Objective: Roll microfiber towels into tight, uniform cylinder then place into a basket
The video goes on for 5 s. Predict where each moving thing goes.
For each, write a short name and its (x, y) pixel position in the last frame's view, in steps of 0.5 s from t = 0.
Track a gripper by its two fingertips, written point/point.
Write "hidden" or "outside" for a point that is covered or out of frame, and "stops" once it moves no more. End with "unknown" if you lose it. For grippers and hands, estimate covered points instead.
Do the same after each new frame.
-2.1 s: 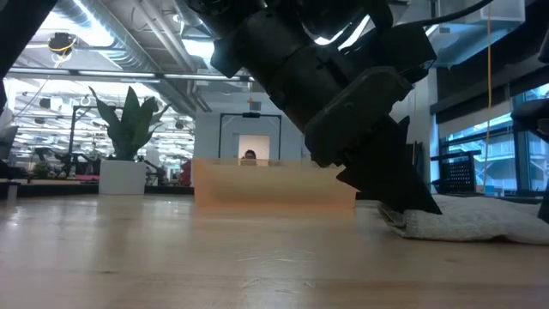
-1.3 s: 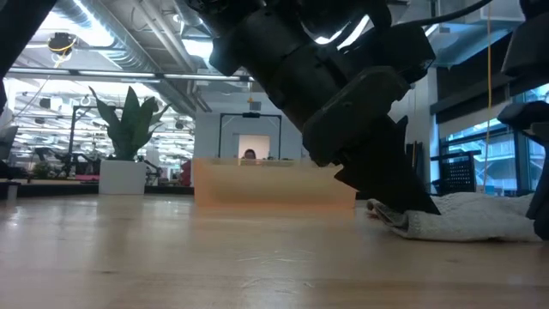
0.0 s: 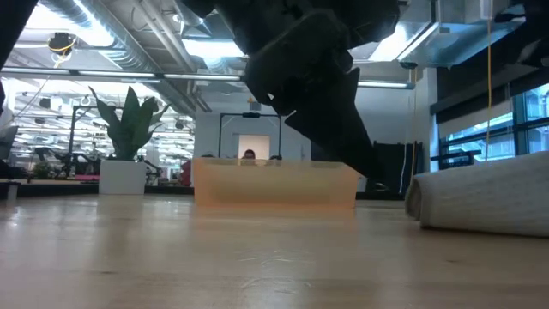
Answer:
grey waffle-weave towel: (496, 197) (499, 196) (499, 196) (499, 196) (499, 197) (499, 197) (498, 197) (487, 199) (481, 194) (485, 195) (488, 196)
robot's left gripper: (377, 173)/(379, 176) (384, 167)/(385, 171) (443, 134)/(448, 138) (446, 148)/(453, 154) (461, 170)/(470, 177) (457, 181)/(467, 189) (456, 196)/(456, 196) (429, 200)/(429, 200) (425, 169)/(425, 169) (440, 151)/(440, 151) (446, 145)/(446, 145)

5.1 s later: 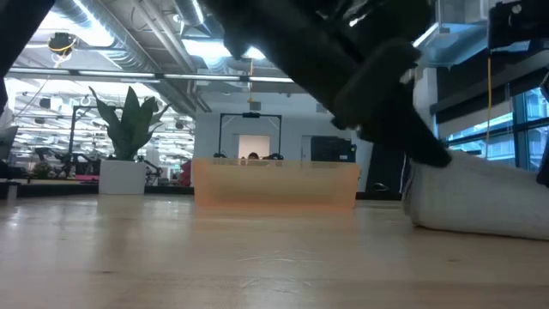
grey waffle-weave towel: (489, 197) (493, 206) (494, 209) (494, 209) (493, 208) (469, 209) (440, 211) (440, 211) (440, 208) (441, 208) (447, 209)
robot's left gripper: (447, 156)/(447, 156) (448, 179)/(448, 179) (457, 183)/(457, 183) (452, 169)/(460, 172) (390, 107)/(395, 108) (330, 63)/(333, 62) (279, 62)/(280, 60) stops
robot's right gripper: outside outside outside outside outside (500, 230)/(498, 229) (435, 221)/(433, 220) (443, 225)/(424, 214) (435, 167)/(407, 156) outside/(491, 177) (540, 253)/(487, 229)

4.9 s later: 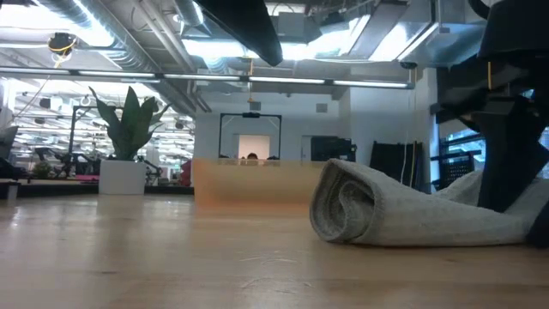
grey waffle-weave towel: (446, 209) (450, 210) (453, 211) (450, 205) (441, 195) (433, 184) (407, 179) (376, 176) (384, 181) (391, 187) (431, 193)
robot's left gripper: (278, 61)/(278, 59) (278, 61)/(278, 59) (285, 75)/(286, 74) (290, 118)/(291, 120) (281, 115)/(280, 117) (290, 143)/(288, 147) (329, 180)/(326, 186) (326, 203)/(322, 208) (298, 189)/(292, 194) (280, 151)/(277, 156) (298, 159)/(294, 163)
robot's right gripper: outside/(494, 225) (512, 252)/(489, 240) (516, 247)/(511, 245) outside (538, 164)/(532, 165) (469, 150)/(465, 150) (421, 149)/(418, 149) (367, 154)/(366, 155) (356, 164)/(355, 164) (400, 170)/(398, 171) (468, 161)/(464, 163)

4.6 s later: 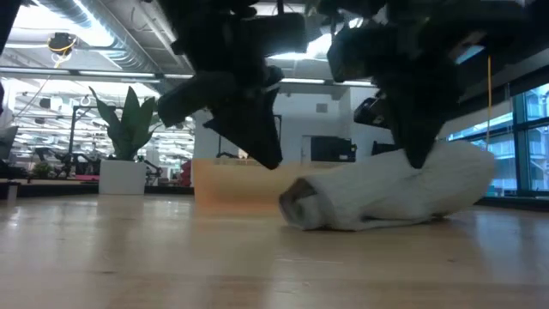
grey waffle-weave towel: (393, 188) (441, 195) (489, 202) (498, 202) (482, 199) (468, 197) (458, 198) (453, 203) (448, 207) (442, 212) (436, 210)
robot's left gripper: (279, 161)/(276, 166) (297, 164)/(293, 168) (363, 180)/(360, 188) (417, 210)/(416, 220) (428, 241)/(426, 253) (422, 241)/(421, 253) (354, 204)/(350, 214) (321, 110)/(316, 115) (395, 142)/(393, 149) (376, 213)/(372, 222) (366, 218)/(362, 227)
robot's right gripper: (415, 169)/(413, 170) (492, 158)/(487, 160) outside outside (493, 154)/(488, 157) (450, 205)/(447, 206) (457, 214)/(453, 216) (449, 215)/(445, 217) (444, 215)/(439, 217) (440, 215)/(436, 217) (447, 189)/(413, 205)

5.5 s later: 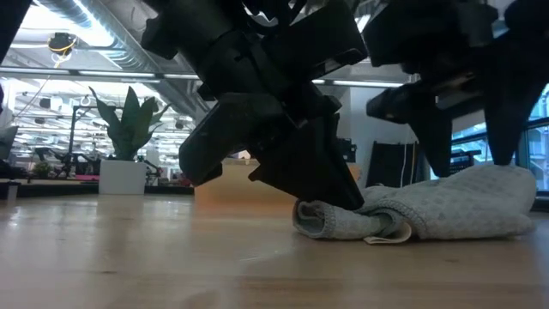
grey waffle-weave towel: (420, 209) (423, 209) (429, 210) (431, 210) stops
robot's left gripper: (354, 222)/(350, 230) (367, 215)/(365, 223) (375, 210)/(374, 217) (377, 208)/(376, 215) (379, 206)/(378, 213) (379, 205)/(379, 212) (380, 204)/(379, 211) (380, 204)/(379, 211) (381, 203)/(380, 210) (386, 199)/(386, 205) (386, 198)/(386, 205)
robot's right gripper: (507, 163)/(447, 177) (521, 167)/(455, 177) outside/(490, 178) (529, 101)/(474, 116) (547, 74)/(484, 97) outside/(487, 95) outside/(481, 88) outside/(482, 86) outside/(458, 115) (532, 184)/(442, 177) (499, 182)/(419, 180)

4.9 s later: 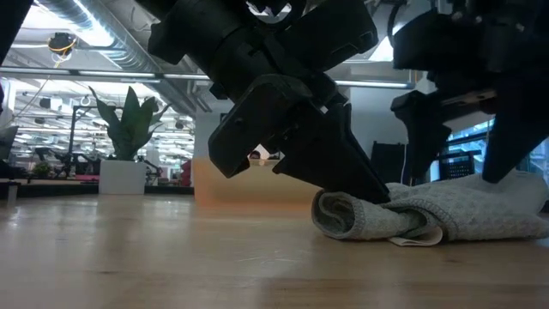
grey waffle-weave towel: (435, 210) (435, 211) (434, 212) (432, 211) (430, 210) (423, 208) (422, 208) (421, 207) (415, 205) (357, 171) (300, 138)
robot's left gripper: (386, 198)/(386, 205) (386, 199)/(385, 206) (386, 199)/(385, 206) (386, 199)/(385, 206) (386, 199)/(385, 206) (386, 199)/(386, 206) (386, 199)/(386, 206) (389, 185)/(389, 190) (321, 89)/(320, 91) (219, 19)/(213, 17) (153, 3)/outside
robot's right gripper: (494, 184)/(418, 180) (529, 227)/(432, 215) (507, 238)/(423, 218) (493, 236)/(419, 217) (487, 234)/(426, 220) (462, 247)/(437, 239) (456, 245)/(442, 241) (453, 240)/(437, 236) (446, 230)/(432, 228) (340, 140)/(335, 141) (273, 79)/(274, 78)

